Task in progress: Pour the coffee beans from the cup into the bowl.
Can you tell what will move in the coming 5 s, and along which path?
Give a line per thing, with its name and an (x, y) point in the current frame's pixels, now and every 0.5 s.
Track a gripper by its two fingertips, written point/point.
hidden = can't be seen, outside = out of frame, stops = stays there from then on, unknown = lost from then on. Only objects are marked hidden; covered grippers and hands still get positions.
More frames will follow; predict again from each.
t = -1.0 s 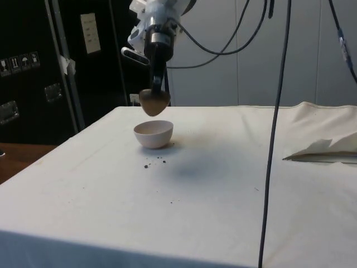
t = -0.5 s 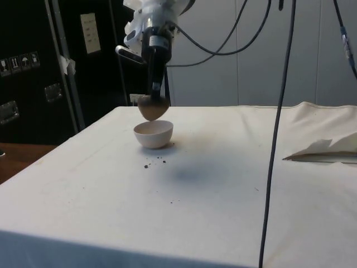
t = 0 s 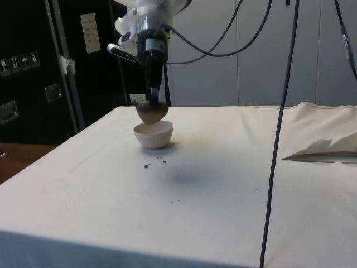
small brown cup: (152, 112) (148, 117) (143, 123) (137, 132) (130, 141) (124, 151) (122, 156) (121, 164) (120, 169) (126, 170) (129, 172)
black two-finger gripper: (154, 107)/(152, 104) (150, 113)/(148, 111) (145, 121)/(143, 118) (138, 130)/(137, 127) (132, 141)/(130, 137) (126, 151)/(124, 147) (125, 158)/(123, 154) (124, 167)/(122, 162) (124, 172)/(121, 167) (130, 172)/(126, 167) (135, 174)/(129, 167)

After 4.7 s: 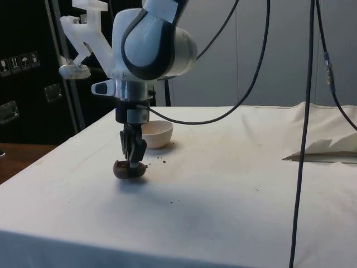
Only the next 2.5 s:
black two-finger gripper: (134, 171)/(130, 166) (136, 176)/(128, 168) (137, 175)/(127, 164) (137, 167)/(126, 154) (138, 153)/(127, 141) (139, 142)/(128, 131)

